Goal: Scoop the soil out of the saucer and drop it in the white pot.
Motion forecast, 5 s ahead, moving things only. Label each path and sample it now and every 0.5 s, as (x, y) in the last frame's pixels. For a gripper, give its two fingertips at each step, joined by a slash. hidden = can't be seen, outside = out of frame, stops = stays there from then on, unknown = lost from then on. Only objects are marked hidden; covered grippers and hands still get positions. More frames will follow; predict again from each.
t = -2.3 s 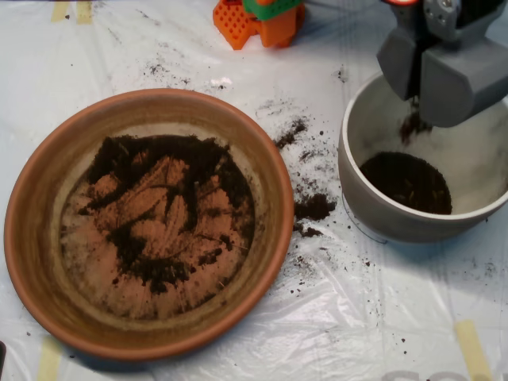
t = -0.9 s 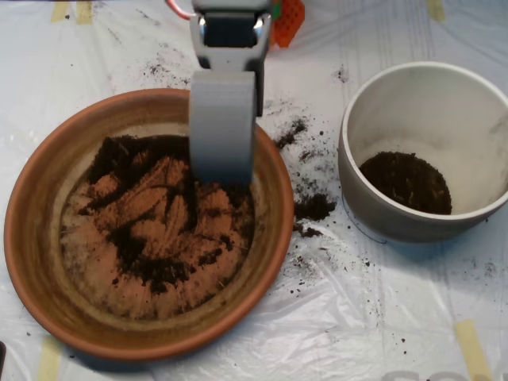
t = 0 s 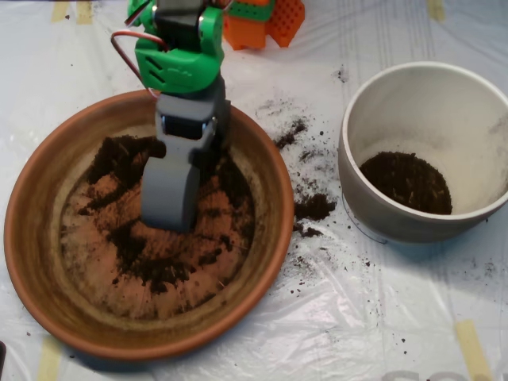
gripper: (204, 149)/(171, 229) (189, 169)/(150, 261) (184, 183)/(154, 286) (175, 188)/(154, 287) (178, 187)/(159, 284) (198, 182)/(179, 271) (190, 187)/(162, 281) (197, 187)/(177, 275) (205, 181)/(193, 235) (200, 169)/(198, 176) (216, 162)/(216, 162)

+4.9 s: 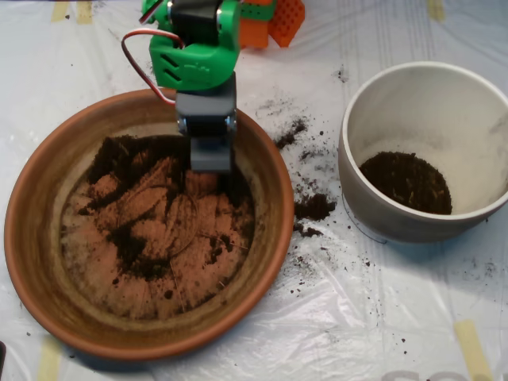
gripper: (215, 160)/(215, 160) (247, 154)/(247, 154) (367, 125)/(368, 125) (410, 110)/(462, 144) (373, 115)/(414, 162) (232, 139)/(212, 210) (199, 147)/(173, 219) (183, 159)/(149, 250) (168, 187)/(133, 280) (162, 199)/(142, 255) (180, 169)/(172, 194)

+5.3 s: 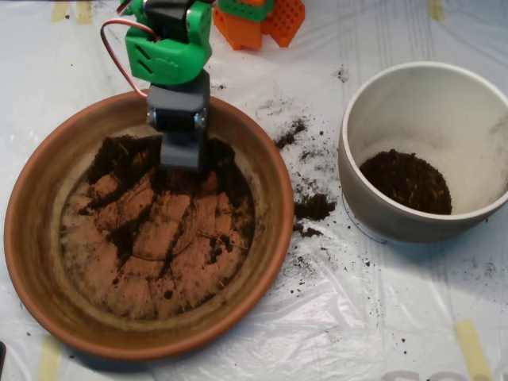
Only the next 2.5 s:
gripper: (186, 160)/(185, 161) (218, 143)/(218, 143) (321, 100)/(321, 100) (408, 102)/(408, 102) (429, 120)/(444, 127) (433, 113)/(481, 134)

